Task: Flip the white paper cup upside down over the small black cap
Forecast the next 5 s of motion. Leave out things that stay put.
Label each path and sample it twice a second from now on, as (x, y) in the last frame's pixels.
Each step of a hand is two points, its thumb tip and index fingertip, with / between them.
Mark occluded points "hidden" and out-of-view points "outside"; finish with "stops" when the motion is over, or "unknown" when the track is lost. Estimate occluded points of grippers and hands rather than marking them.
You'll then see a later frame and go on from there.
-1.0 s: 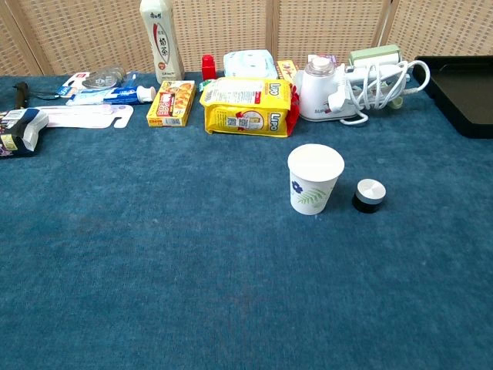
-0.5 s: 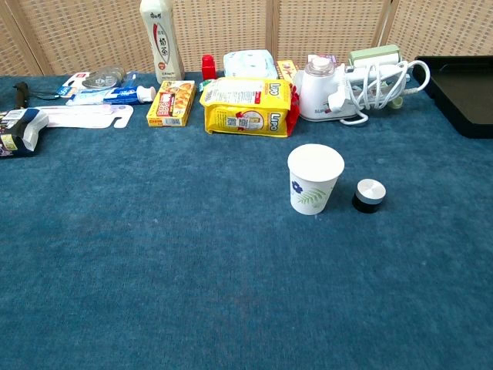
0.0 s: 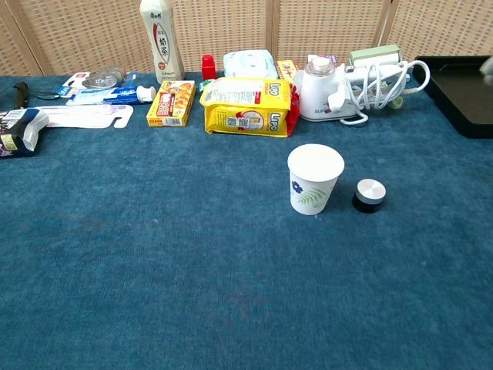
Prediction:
white floral paper cup: (314, 178) (314, 178) (314, 178) (314, 178) (314, 178) (314, 178) (315, 179) (307, 181) (290, 197) (310, 209) (316, 211)
right robot hand: outside (383, 152)/(349, 83) (315, 177)/(292, 115) (316, 180)/(298, 122) (318, 188)/(301, 134) (314, 191)/(302, 143) (308, 192)/(301, 147) (300, 188)/(300, 149) (288, 195)/(291, 163) (302, 210)/(293, 166) (310, 210)/(289, 163)

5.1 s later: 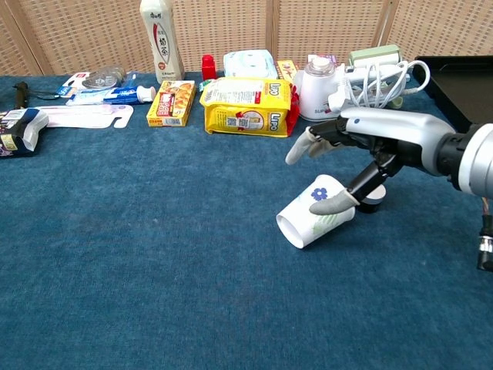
white floral paper cup: (316, 211) (316, 211) (316, 211) (316, 211) (317, 211) (320, 207) (313, 197) (318, 173) (338, 164) (356, 171) (373, 182)
right robot hand: (310, 210)/(287, 162) (305, 222)/(274, 174) (306, 234)/(271, 190) (311, 240)/(275, 200) (313, 242)/(278, 206) (314, 237)/(287, 207) (307, 214)/(278, 183) (302, 175)/(289, 142) (324, 160)/(312, 131) (349, 164)/(335, 135) (378, 157)/(356, 113)

